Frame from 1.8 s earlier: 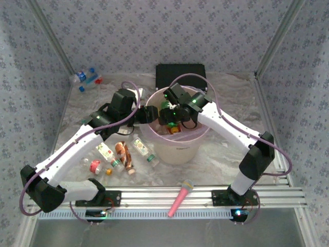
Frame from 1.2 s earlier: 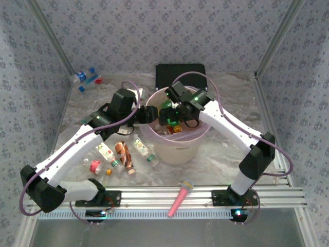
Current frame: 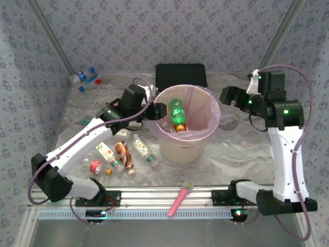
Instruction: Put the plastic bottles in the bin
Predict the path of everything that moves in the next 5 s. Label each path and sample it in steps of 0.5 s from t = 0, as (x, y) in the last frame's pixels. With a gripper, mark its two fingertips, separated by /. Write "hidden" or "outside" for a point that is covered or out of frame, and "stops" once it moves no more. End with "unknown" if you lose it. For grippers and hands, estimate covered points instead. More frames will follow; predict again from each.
white bin with pink liner: (186, 122) (207, 120) (206, 119) (202, 119) (198, 118) stops
green plastic bottle: (177, 112) (191, 111) (192, 111) (188, 110) (185, 110) stops
amber bottle with red label: (180, 127) (200, 120) (202, 119) (199, 118) (195, 118) stops
robot's left gripper: (158, 110)/(166, 110) (180, 103)/(188, 103) (172, 102)/(189, 104) (137, 82)/(156, 84) (92, 80)/(109, 77) (84, 78)/(100, 77) (81, 81)/(97, 80) (89, 89)/(103, 88) (87, 87)/(103, 86) (79, 73)/(95, 73) (84, 80)/(98, 79)
robot's right gripper: (223, 96)/(242, 102) (225, 105)/(240, 115) (226, 104)/(239, 114) (223, 104)/(236, 113) (213, 107)/(226, 114) (212, 110)/(226, 116) (211, 111)/(225, 118) (210, 112)/(224, 118) (210, 112)/(225, 118) (210, 112)/(224, 118) (209, 114)/(224, 119)

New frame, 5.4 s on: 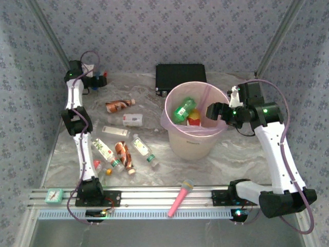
white bin with pink liner: (196, 119) (196, 119) (192, 119) (189, 119) (186, 119) (182, 118) stops
clear bottle with red and blue label: (100, 79) (103, 79) (103, 78) (103, 77) (103, 77) (118, 65) (150, 78) (176, 103) (184, 112) (189, 116) (190, 123)
green plastic bottle: (184, 110) (184, 110) (181, 110) (178, 110) (174, 110) (171, 109) (169, 109) hidden (169, 110) stops
amber bottle with red label: (194, 119) (194, 119) (191, 119) (187, 118) (184, 118) (181, 117) (180, 117) (181, 118) (181, 118) hidden (181, 118)
robot's left gripper: (93, 85)/(105, 83) (92, 82)/(106, 80) (95, 82)/(106, 81) (98, 83)/(105, 82) (98, 82)/(106, 80) (100, 72)/(108, 70) (141, 86)/(151, 90) (168, 110)/(176, 117) (172, 115)/(180, 121) (178, 121)/(185, 127) (177, 113)/(190, 125)
robot's right gripper: (208, 114)/(224, 120) (208, 114)/(224, 120) (207, 115)/(222, 120) (201, 116)/(217, 120) (198, 114)/(214, 118) (194, 111)/(209, 114) (211, 99)/(226, 105) (212, 108)/(219, 112) (210, 110)/(215, 113) stops

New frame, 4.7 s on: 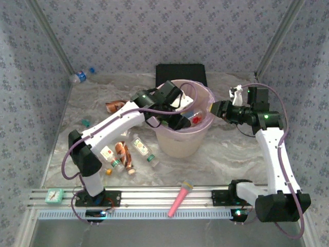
clear bottle with red and blue label: (191, 118) (191, 123) (191, 123) (191, 123) (191, 123) (191, 123) (190, 123) (189, 123) (188, 124) stops
green plastic bottle: (169, 111) (168, 112) (168, 112) (168, 112) (168, 112) (168, 112) (167, 112) (166, 112) (165, 113) stops
robot's left gripper: (178, 119)/(187, 127) (171, 105)/(186, 118) (105, 77)/(125, 79) (81, 88)/(97, 85) (69, 82)/(85, 78) (73, 87)/(86, 81) (92, 80)/(103, 74) (75, 78)/(86, 70) (75, 84)/(80, 72) (80, 78)/(80, 69) (83, 78)/(82, 73)
robot's right gripper: (210, 109)/(214, 112) (209, 109)/(214, 112) (208, 110)/(213, 113) (207, 111)/(212, 113) (207, 112)/(212, 114) (204, 114)/(210, 116) (202, 115)/(208, 118) (200, 114)/(207, 117) stops

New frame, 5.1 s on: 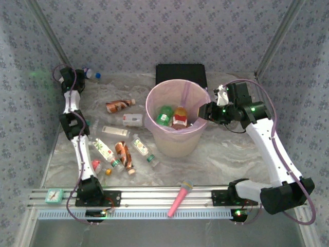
Pepsi bottle with blue cap: (87, 73) (92, 72) (92, 72) (92, 72) (93, 71) (98, 71) (101, 71) (102, 71) (102, 71) (103, 72) (104, 76)
robot's left gripper: (83, 77)/(83, 73) (91, 87)/(93, 78) (81, 81)/(83, 67) (84, 79)/(83, 67) (85, 78)/(84, 71) (88, 76)/(88, 73) (100, 85)/(100, 83) (92, 75)/(93, 64) (91, 80)/(96, 67) (93, 77)/(96, 69) (95, 78)/(99, 72)

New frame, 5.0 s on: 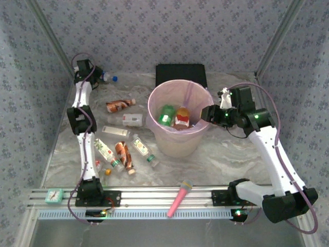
white bin with pink liner: (180, 117) (180, 119) (180, 118) (180, 118) (179, 119) (179, 119) (178, 119) (175, 120) stops
clear bottle with red and blue label: (189, 126) (190, 127) (190, 127) (190, 127) (189, 128) (189, 127) (188, 127) (185, 128) (183, 129) hidden hidden
Pepsi bottle with blue cap: (104, 76) (108, 95) (111, 95) (112, 93) (111, 93) (110, 87) (114, 71) (163, 75) (172, 113) (173, 115) (174, 116)
green plastic bottle: (167, 116) (167, 117) (167, 117) (167, 117) (167, 117) (166, 117) (165, 117) (162, 118) (159, 119) stops
amber bottle with red label: (182, 118) (182, 120) (182, 120) (182, 120) (182, 120) (182, 120) (181, 120) (178, 121) (176, 122) (179, 123) (182, 123)
robot's left gripper: (95, 78)/(99, 72) (97, 95)/(101, 89) (95, 80)/(100, 74) (100, 86)/(112, 77) (104, 96)/(117, 88) (108, 97)/(114, 93) (109, 63)/(118, 58) (159, 80)/(169, 83) (168, 110)/(177, 115) (168, 118)/(180, 128) (168, 104)/(185, 117)

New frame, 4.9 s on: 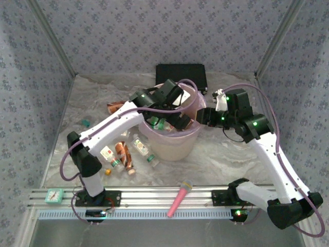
brown coffee bottle with cream cap: (121, 107) (122, 106) (122, 105) (122, 106) (126, 104) (129, 100) (129, 95) (128, 81) (134, 74) (163, 97) (177, 113)
robot's left gripper: (169, 108)/(185, 121) (123, 94)/(144, 100) (99, 120)/(117, 115) (105, 105)/(121, 106) (110, 105)/(125, 106) (117, 107)/(128, 108) (115, 106)/(124, 106) (108, 92)/(118, 92) (127, 88)/(136, 92) (149, 108)/(158, 114) (156, 115)/(164, 122)

